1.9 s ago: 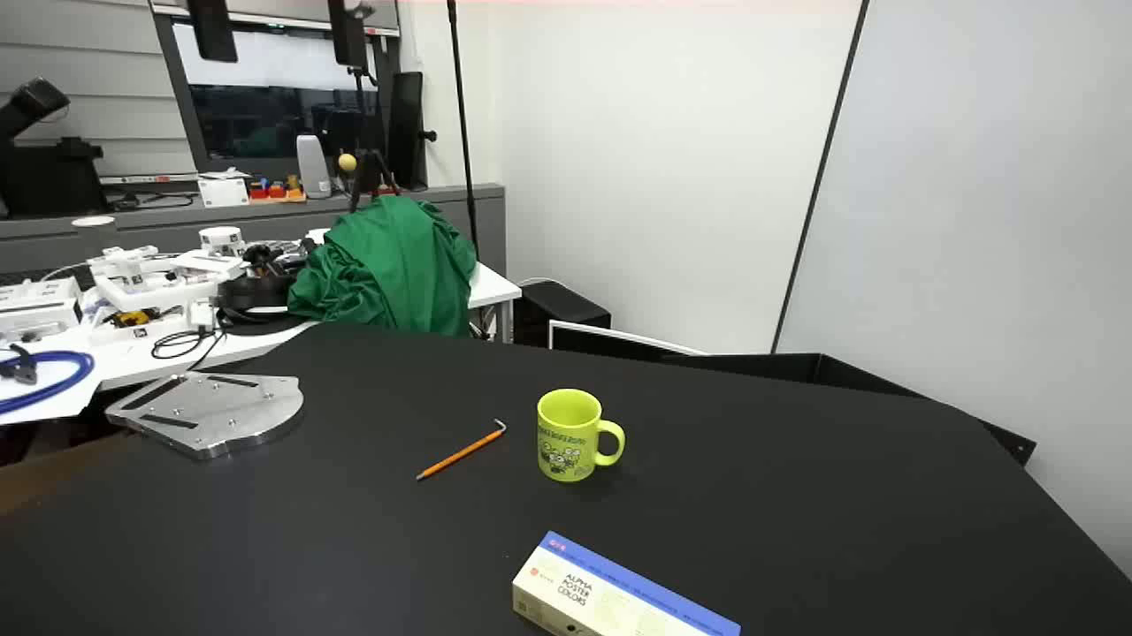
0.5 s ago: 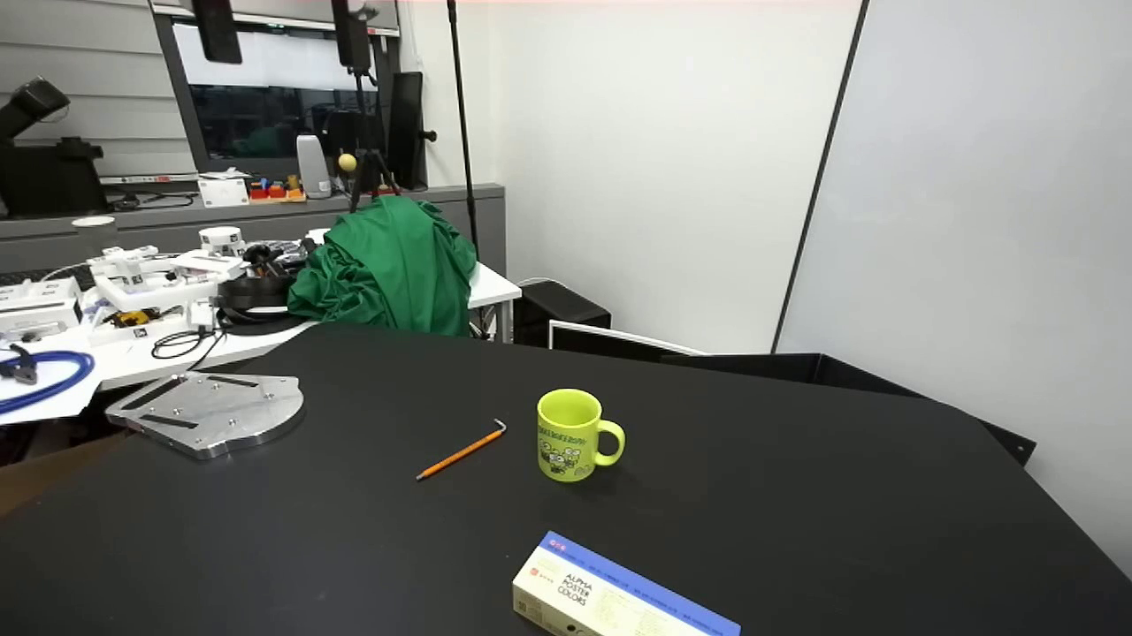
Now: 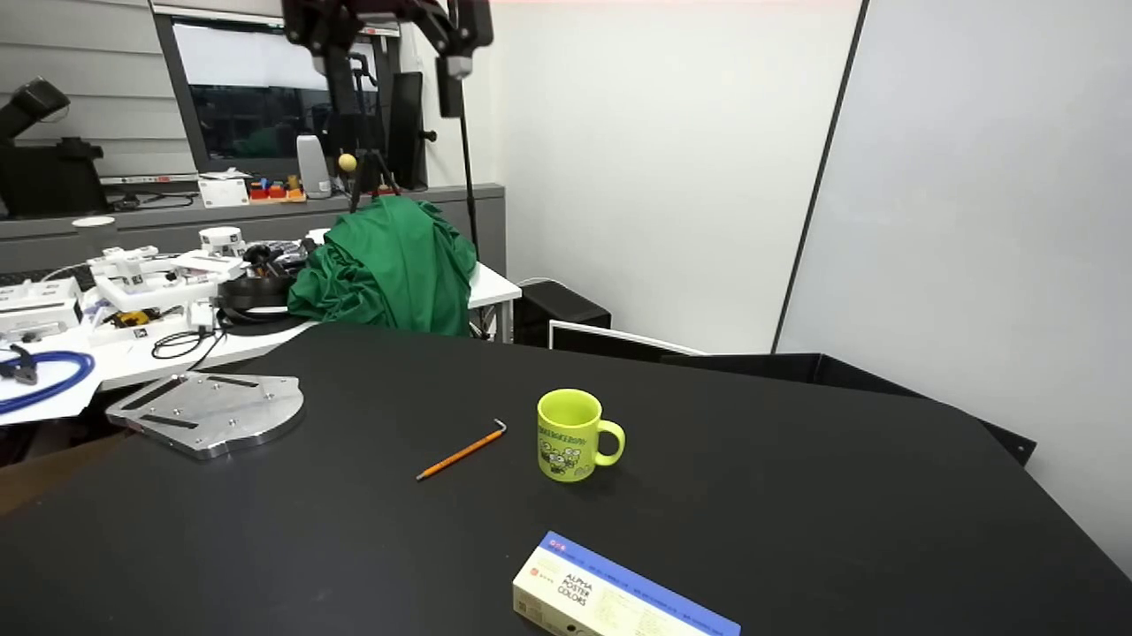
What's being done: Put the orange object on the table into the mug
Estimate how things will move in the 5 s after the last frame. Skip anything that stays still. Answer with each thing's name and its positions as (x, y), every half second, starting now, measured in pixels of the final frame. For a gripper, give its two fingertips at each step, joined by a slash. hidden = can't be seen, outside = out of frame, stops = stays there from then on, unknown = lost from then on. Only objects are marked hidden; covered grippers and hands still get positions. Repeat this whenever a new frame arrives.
gripper: (446, 117)/(348, 112) (513, 180)/(452, 175) (452, 232)/(420, 215) (432, 267)/(403, 243) (434, 266)/(405, 243) (483, 317)/(452, 292) (500, 385)/(468, 355) (484, 400)/(456, 370) (481, 420)/(453, 390) (495, 431)/(467, 401) (501, 444)/(474, 413)

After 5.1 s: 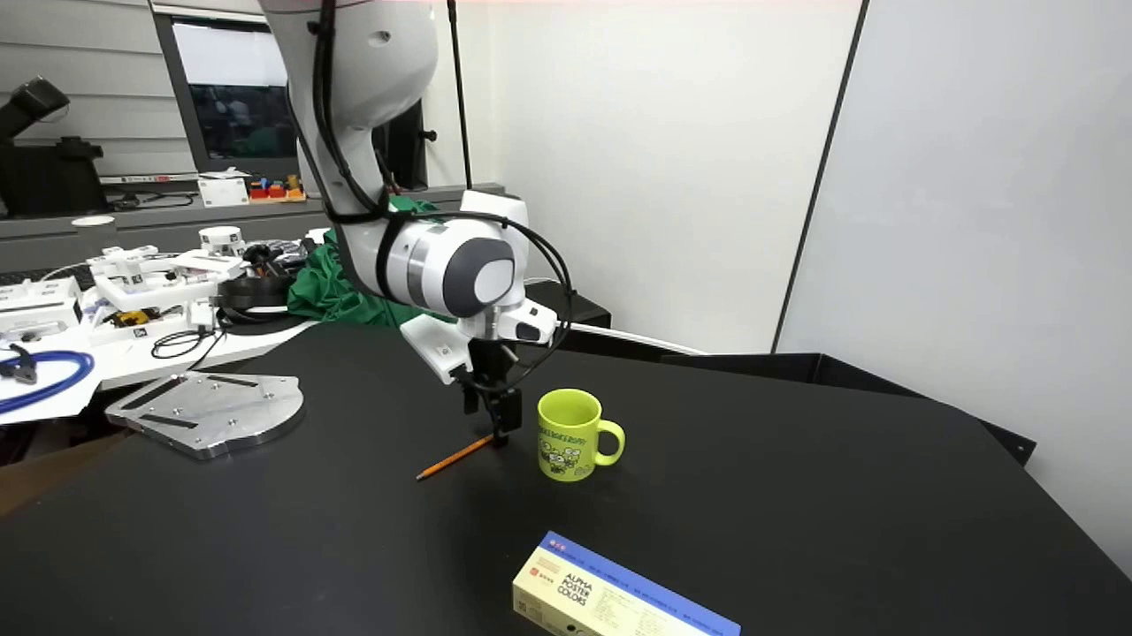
orange hex key: (462, 454) (462, 454) (461, 454) (459, 448) (456, 431) (466, 377) (493, 341) (531, 328) (563, 322) (589, 324) (602, 337)
gripper: (501, 445)/(474, 414) (501, 452)/(473, 421) (496, 452)/(476, 428) (489, 436)/(483, 429) (490, 422)/(487, 419) (498, 358)/(495, 355) (523, 323)/(520, 321) (580, 288)/(576, 286) (604, 267)/(600, 265) (623, 287)/(619, 285) (639, 305)/(635, 302)

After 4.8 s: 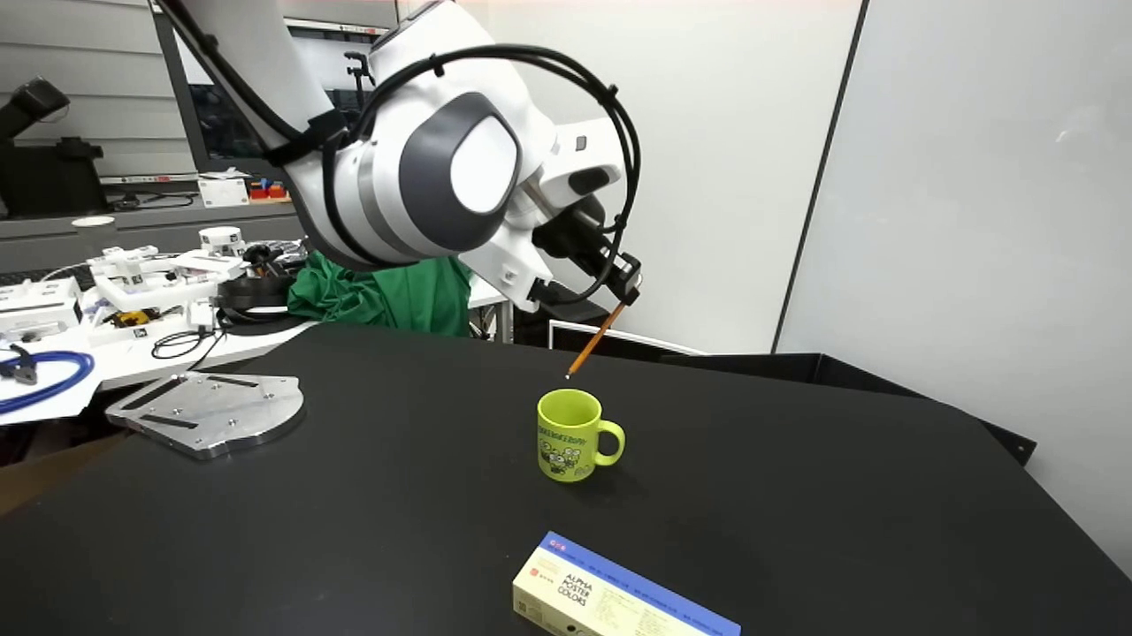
orange hex key: (600, 334) (606, 341) (605, 333) (603, 327) (601, 350) (603, 366) (598, 379) (588, 394) (580, 404) (578, 410) (577, 415)
gripper: (634, 298)/(629, 295) (642, 307)/(638, 304) (638, 288)/(634, 286) (637, 296)/(633, 293) (635, 319)/(631, 316) (636, 339)/(632, 336) (633, 354)/(629, 351) (622, 370)/(618, 366) (611, 385)/(607, 381) (615, 389)/(601, 377) (608, 340)/(576, 316)

